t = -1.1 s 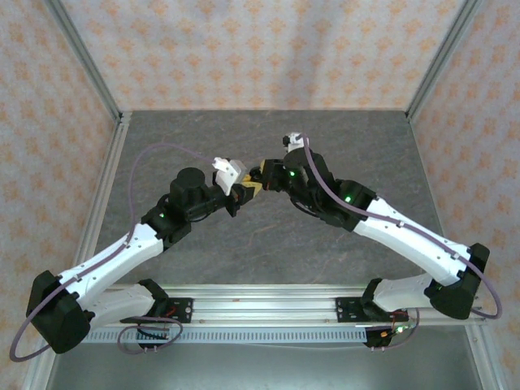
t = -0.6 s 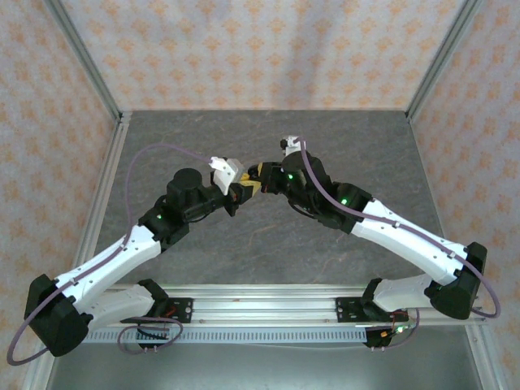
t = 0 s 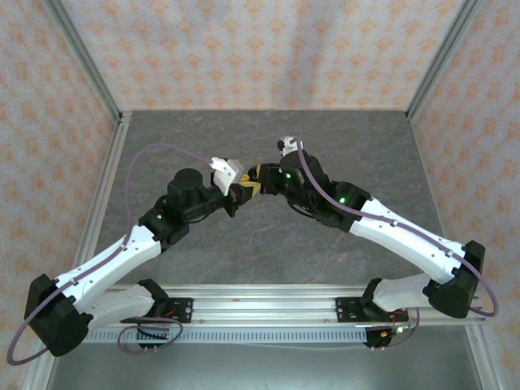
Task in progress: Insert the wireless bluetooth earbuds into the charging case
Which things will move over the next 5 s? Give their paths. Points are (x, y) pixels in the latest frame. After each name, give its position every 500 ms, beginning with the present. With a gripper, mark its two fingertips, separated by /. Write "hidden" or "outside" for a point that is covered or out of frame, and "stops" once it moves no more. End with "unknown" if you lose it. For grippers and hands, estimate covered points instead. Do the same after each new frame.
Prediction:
black round charging case: (253, 175) (254, 175) (255, 176) (263, 180) (266, 184) (268, 184) (254, 196) (237, 211) (231, 215) (225, 219) (224, 219)
robot's left gripper: (254, 180)/(256, 182) (255, 181)/(257, 184) (255, 180)/(257, 183) (260, 183)/(262, 186) (262, 188)/(264, 191) (264, 186)/(266, 188) (247, 177)/(250, 179) (235, 213)/(238, 213) (225, 218)/(233, 219) (204, 184)/(225, 188) (134, 169)/(167, 165)
robot's right gripper: (262, 168)/(263, 168) (259, 173)/(266, 173) (259, 168)/(272, 169) (278, 158)/(288, 161) (266, 170)/(270, 172) (272, 174)/(277, 176) (316, 174)/(333, 180) (333, 193)/(362, 204) (344, 188)/(373, 201) (360, 179)/(390, 192) (370, 186)/(399, 198)

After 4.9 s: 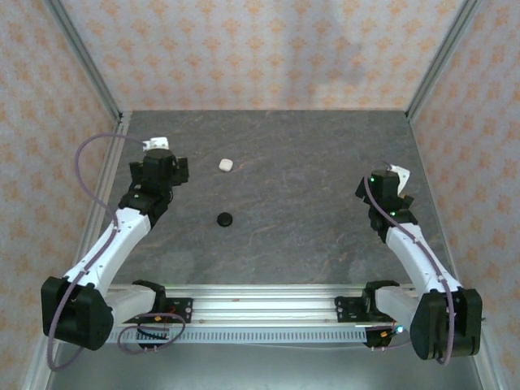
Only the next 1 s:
robot's left gripper: (143, 163)/(177, 160) (136, 196)/(165, 189) (147, 185)/(176, 179)

